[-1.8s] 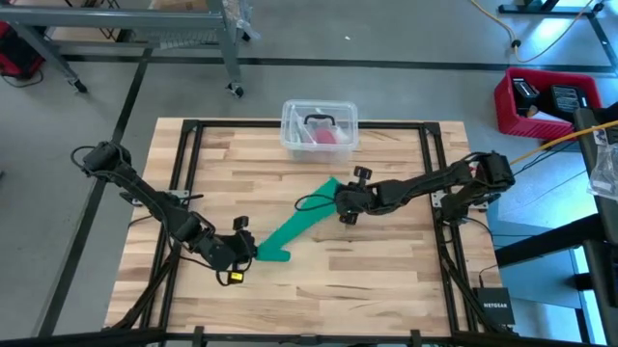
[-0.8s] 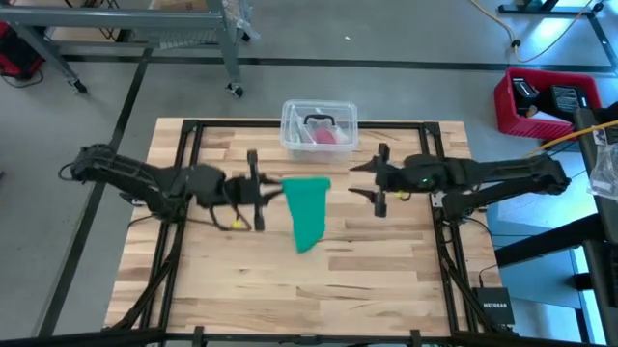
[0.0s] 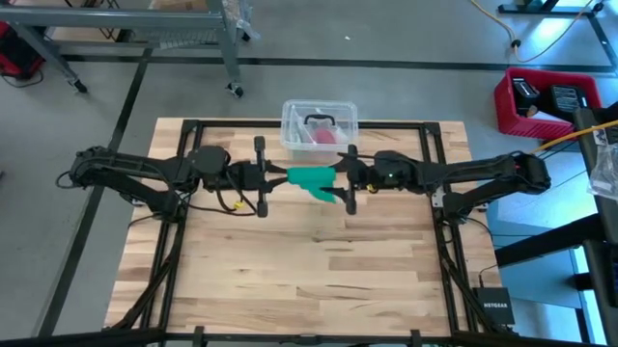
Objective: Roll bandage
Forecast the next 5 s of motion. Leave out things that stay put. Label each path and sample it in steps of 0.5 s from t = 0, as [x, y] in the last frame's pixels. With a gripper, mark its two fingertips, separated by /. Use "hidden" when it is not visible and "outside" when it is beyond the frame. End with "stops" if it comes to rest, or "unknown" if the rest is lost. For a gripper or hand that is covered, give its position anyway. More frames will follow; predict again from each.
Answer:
green elastic bandage: [314, 180] [313, 188] [312, 183] [313, 187] [308, 180] [308, 172] [309, 168] [320, 184] [325, 172] [325, 160] [317, 171]
robot's left gripper: [299, 173]/[299, 174] [299, 173]/[299, 174] [299, 173]/[299, 174] [298, 176]/[298, 177] [278, 178]/[278, 179] [282, 138]/[283, 139] [280, 125]/[280, 126] [293, 144]/[293, 145] [301, 171]/[301, 172] [306, 195]/[305, 196] [305, 208]/[305, 209]
robot's right gripper: [319, 188]/[321, 171] [318, 184]/[319, 179] [321, 194]/[321, 184] [323, 180]/[323, 179] [329, 176]/[329, 176] [324, 195]/[324, 195] [327, 213]/[327, 212] [333, 203]/[333, 203] [339, 151]/[339, 151] [334, 111]/[334, 110] [315, 127]/[317, 125]

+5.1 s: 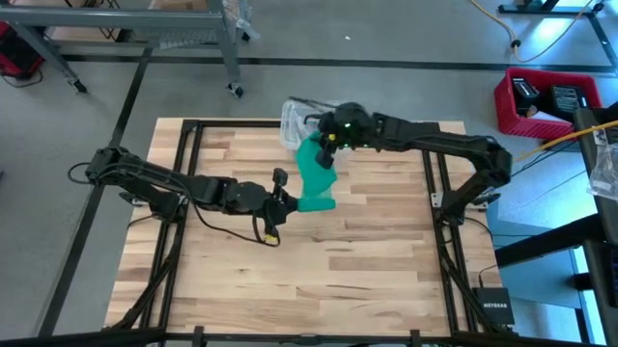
green elastic bandage: [316, 173] [313, 188] [301, 189] [299, 216] [296, 194] [295, 162] [297, 167] [304, 166] [311, 172] [314, 171] [296, 171]
robot's left gripper: [305, 208]/[304, 208] [298, 215]/[298, 216] [289, 219]/[289, 219] [292, 223]/[292, 224] [293, 189]/[293, 190] [291, 162]/[292, 163] [293, 164]/[293, 165] [294, 180]/[294, 181] [295, 197]/[295, 198] [294, 207]/[294, 208] [274, 192]/[274, 193]
robot's right gripper: [313, 136]/[315, 132] [313, 169]/[316, 156] [301, 168]/[305, 156] [312, 164]/[315, 151] [340, 171]/[340, 155] [314, 165]/[314, 150] [301, 163]/[300, 147] [308, 139]/[308, 137] [321, 129]/[321, 128] [320, 121]/[321, 121] [312, 135]/[312, 135]

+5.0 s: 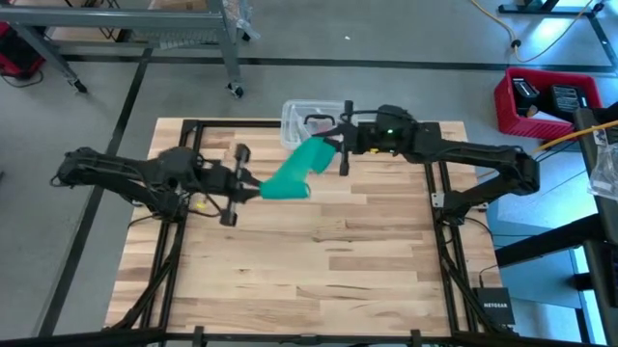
green elastic bandage: [296, 171] [293, 164] [290, 158] [286, 155] [284, 156] [286, 158] [289, 162] [296, 164] [289, 166] [285, 165] [285, 171]
robot's left gripper: [274, 192]/[274, 193] [252, 143]/[252, 144] [274, 149]/[275, 150] [275, 149]/[275, 150] [275, 150]/[275, 151] [276, 151]/[276, 152] [276, 159]/[276, 160] [271, 185]/[271, 186] [272, 168]/[272, 169] stops
robot's right gripper: [312, 135]/[312, 135] [304, 149]/[304, 149] [303, 159]/[303, 149] [314, 164]/[313, 149] [304, 157]/[305, 141] [300, 157]/[300, 140] [298, 140]/[298, 139] [317, 126]/[317, 125] [297, 148]/[298, 145] [308, 153]/[309, 138] [306, 171]/[306, 157]

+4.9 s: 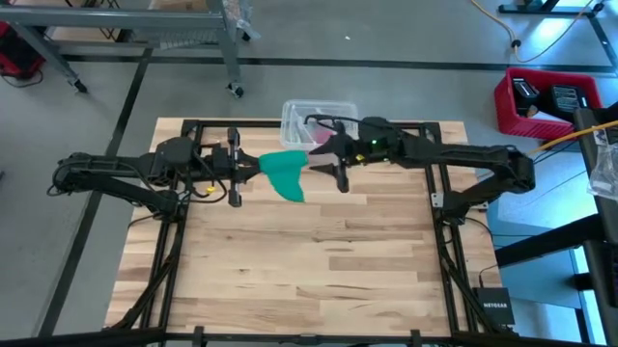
green elastic bandage: [285, 172] [284, 171] [284, 173] [287, 177] [285, 170] [283, 163] [284, 161] [295, 172] [297, 170] [300, 168] [302, 169]
robot's left gripper: [272, 164]/[272, 165] [273, 166]/[273, 167] [273, 166]/[273, 167] [265, 185]/[265, 187] [246, 202]/[246, 203] [252, 141]/[252, 142] [250, 129]/[250, 130] [266, 134]/[267, 135] [285, 156]/[285, 157] [293, 184]/[293, 185] [293, 203]/[293, 204]
robot's right gripper: [310, 167]/[310, 153] [302, 188]/[302, 175] [286, 180]/[287, 167] [302, 158]/[302, 158] [303, 158]/[303, 158] [303, 182]/[303, 182] [309, 199]/[309, 199] [306, 208]/[306, 208] [306, 172]/[306, 172] [310, 122]/[310, 122] [301, 123]/[301, 123]

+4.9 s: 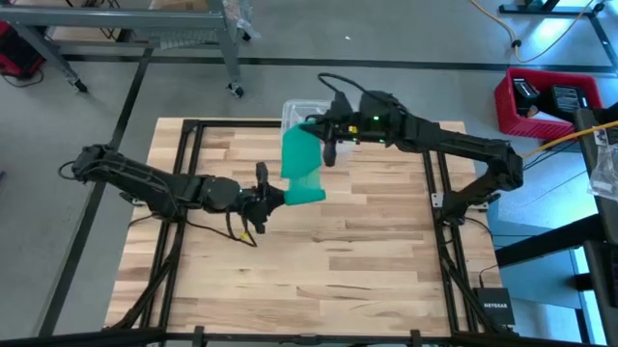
green elastic bandage: [302, 167] [302, 178] [302, 189] [302, 194] [302, 213] [304, 216] [300, 187] [296, 178] stops
robot's left gripper: [293, 201]/[293, 202] [292, 204]/[292, 205] [290, 214]/[290, 215] [293, 218]/[293, 219] [294, 222]/[294, 223] [293, 223]/[293, 224] [286, 184]/[286, 185] [283, 178]/[284, 179] [285, 180]/[285, 181] [285, 190]/[285, 191] [284, 189]/[284, 190]
robot's right gripper: [303, 120]/[303, 120] [294, 148]/[296, 140] [297, 176]/[303, 164] [298, 172]/[306, 160] [297, 167]/[306, 156] [308, 149]/[317, 136] [335, 161]/[340, 142] [322, 179]/[324, 161] [313, 179]/[312, 164] [309, 164]/[309, 162] [306, 150]/[306, 150]

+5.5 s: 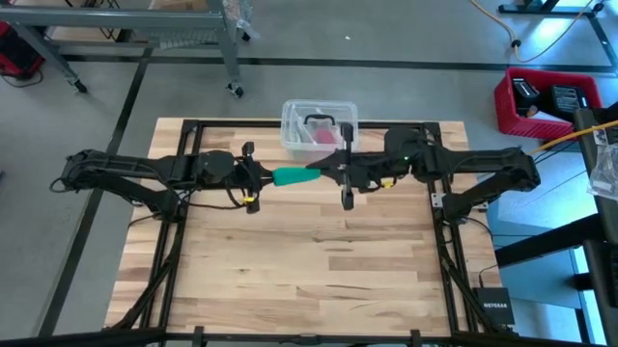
green elastic bandage: [295, 175] [300, 176] [301, 179] [294, 174] [281, 146] [285, 145] [286, 141] [283, 138] [283, 134] [285, 136] [288, 143]
robot's left gripper: [281, 177]/[281, 178] [284, 191]/[284, 192] [286, 208]/[286, 208] [281, 198]/[280, 199] [256, 145]/[257, 146] [263, 137]/[264, 138] [261, 122]/[262, 123] [269, 128]/[270, 129] [270, 133]/[271, 134] [272, 137]/[272, 138] [273, 138]/[273, 139]
robot's right gripper: [307, 169]/[307, 169] [311, 150]/[311, 149] [312, 127]/[312, 126] [305, 130]/[305, 130] [304, 141]/[304, 140] [303, 152]/[303, 152] [302, 169]/[302, 169] [299, 166]/[299, 163] [301, 160]/[302, 150] [323, 155]/[325, 138] [303, 161]/[303, 145]

